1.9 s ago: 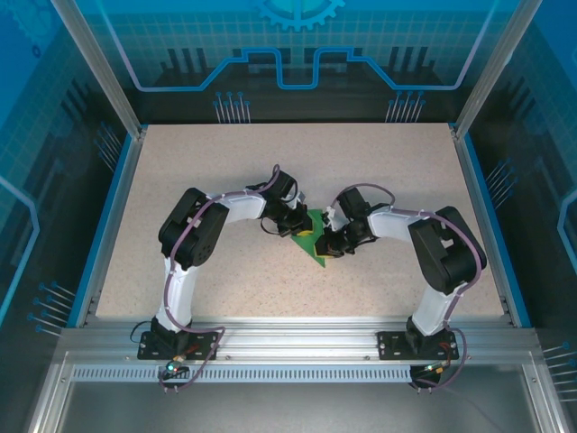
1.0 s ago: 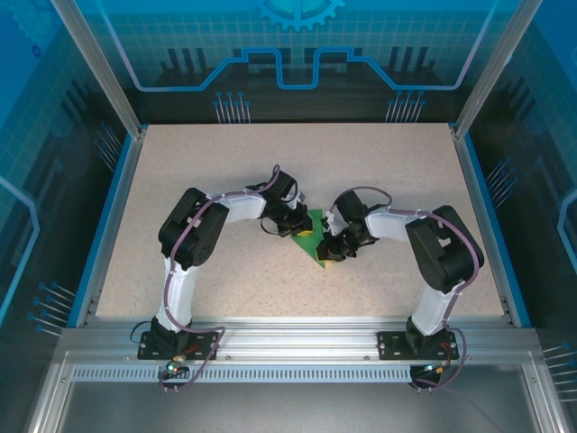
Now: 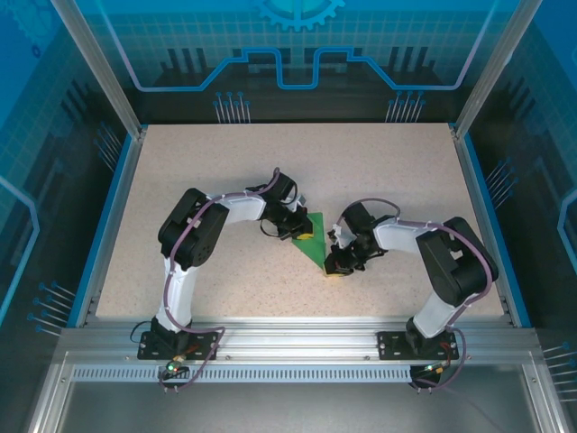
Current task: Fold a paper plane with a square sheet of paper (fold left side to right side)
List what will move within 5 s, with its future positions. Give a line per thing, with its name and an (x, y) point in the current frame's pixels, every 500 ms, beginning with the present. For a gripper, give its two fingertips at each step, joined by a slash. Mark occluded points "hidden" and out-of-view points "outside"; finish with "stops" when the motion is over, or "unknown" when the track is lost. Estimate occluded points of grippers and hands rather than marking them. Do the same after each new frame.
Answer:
robot's left gripper: (311, 236)/(311, 236) (311, 236)/(311, 236) (311, 236)/(311, 235) (306, 229)/(307, 229) (301, 220)/(301, 220) (287, 209)/(288, 208) (312, 229)/(313, 229) (314, 242)/(315, 242) (312, 240)/(313, 240) (300, 225)/(304, 223) (283, 209)/(292, 204)
robot's right gripper: (326, 275)/(327, 275) (318, 256)/(319, 256) stops

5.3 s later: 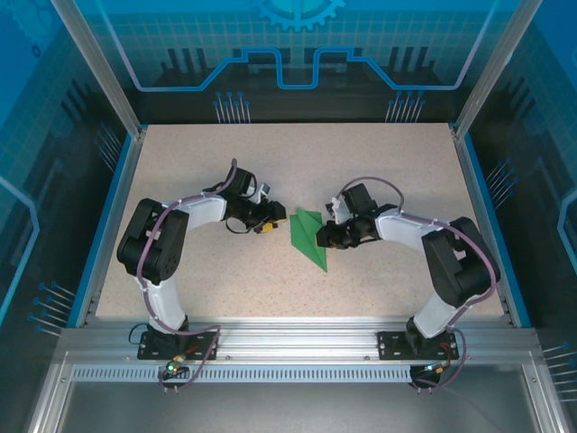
green folded paper: (308, 236) (309, 236) (310, 237) (310, 216) (309, 194) (314, 185) (313, 191) (314, 187) (317, 184) (319, 196) (317, 218)
robot's left gripper: (277, 226)/(287, 219) (290, 236)/(301, 229) (304, 229)/(313, 224) (312, 221)/(313, 220) (306, 179)/(307, 178) (310, 169)/(311, 168) (310, 175)/(310, 174) (293, 179)/(304, 171) (229, 170)/(255, 163) (198, 175)/(227, 164) (202, 179)/(232, 168)
robot's right gripper: (317, 244)/(321, 244) (323, 232)/(333, 233) (329, 231)/(340, 233) (332, 226)/(351, 234) (330, 219)/(343, 229) (318, 217)/(324, 226) (321, 206)/(323, 210) (327, 208)/(328, 208) (336, 198)/(337, 198) (336, 204)/(337, 203) (323, 236)/(326, 224)

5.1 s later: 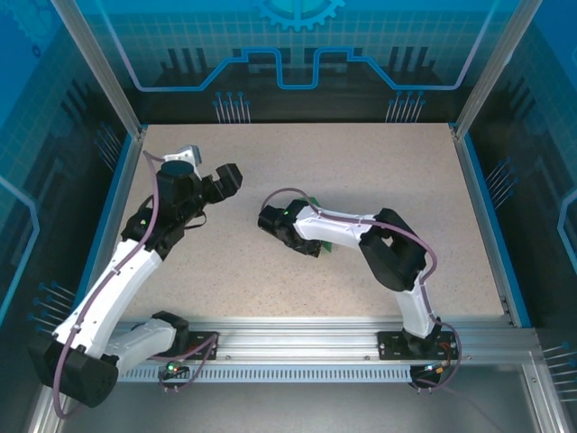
green folded paper: (316, 223) (315, 224) (315, 224) (316, 225) (313, 232) (312, 236) (314, 237) (314, 236) (313, 235) stops
robot's left gripper: (204, 181)/(234, 170) (237, 193)/(260, 182) (284, 215)/(302, 205) (304, 216)/(310, 214) (303, 222)/(304, 222) (305, 225)/(306, 225) (306, 225)/(306, 225) (304, 227)/(307, 227) (290, 216)/(304, 219) (308, 242)/(324, 255) (307, 245)/(323, 260)
robot's right gripper: (319, 244)/(325, 227) (318, 229)/(341, 214) (335, 214)/(361, 215) (335, 216)/(357, 220) (333, 214)/(349, 217) (323, 217)/(332, 220) (320, 217)/(325, 218) (323, 220)/(325, 220) (325, 224)/(325, 224) (323, 213)/(323, 213) (322, 215)/(323, 215)

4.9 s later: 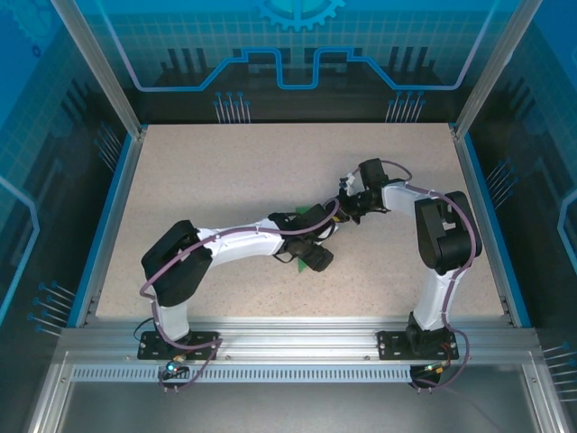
green folded paper: (310, 233) (310, 232) (309, 231) (311, 231) (314, 228) (317, 224) (317, 221) (316, 219) stops
robot's left gripper: (307, 246)/(323, 261) (305, 246)/(318, 258) (307, 247)/(313, 253) (310, 250)/(312, 251) (312, 243)/(314, 244) (318, 236)/(319, 236) (316, 232)/(318, 232) (315, 231)/(316, 231) stops
robot's right gripper: (322, 216)/(322, 216) (322, 216)/(322, 216) (321, 217)/(321, 217) (322, 214)/(326, 217) (340, 208)/(353, 214) (340, 226)/(352, 232) (333, 225)/(343, 231) (322, 220)/(331, 226) (318, 215)/(327, 222) (315, 212)/(322, 218) (314, 213)/(322, 219)

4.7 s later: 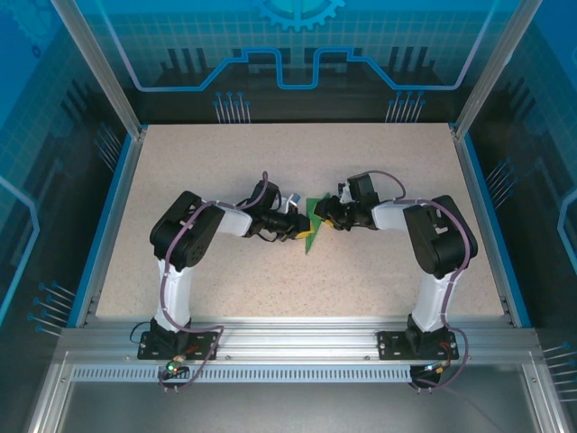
robot's left gripper: (312, 232)/(313, 231) (310, 234)/(315, 230) (300, 227)/(306, 221) (303, 223)/(309, 218) (309, 221)/(312, 218) (310, 219)/(310, 219) stops
robot's right gripper: (314, 213)/(322, 219) (315, 213)/(322, 219) (315, 213)/(322, 219) (315, 213)/(322, 219) (315, 214)/(322, 219) (314, 214)/(322, 219) (314, 214)/(322, 220) (314, 214)/(322, 220) (319, 214)/(327, 219) (323, 207)/(323, 207) (318, 208)/(319, 208)

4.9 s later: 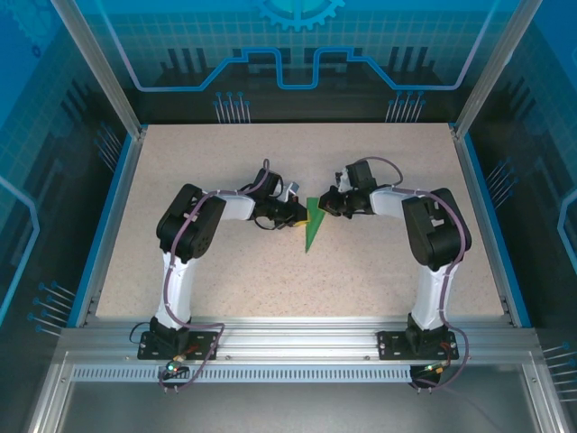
robot's left gripper: (308, 220)/(308, 220) (307, 220)/(307, 220) (297, 215)/(302, 212) (315, 230)/(320, 228) (311, 238)/(316, 235) (310, 238)/(312, 237) stops
robot's right gripper: (319, 207)/(319, 207) (318, 211)/(319, 211) (318, 212)/(319, 212) (318, 212)/(319, 212) (319, 212)/(319, 212) (319, 212)/(319, 212) (320, 213)/(320, 213) (320, 215)/(320, 215) (311, 225)/(311, 225) (312, 226)/(312, 226) (315, 222)/(315, 222)

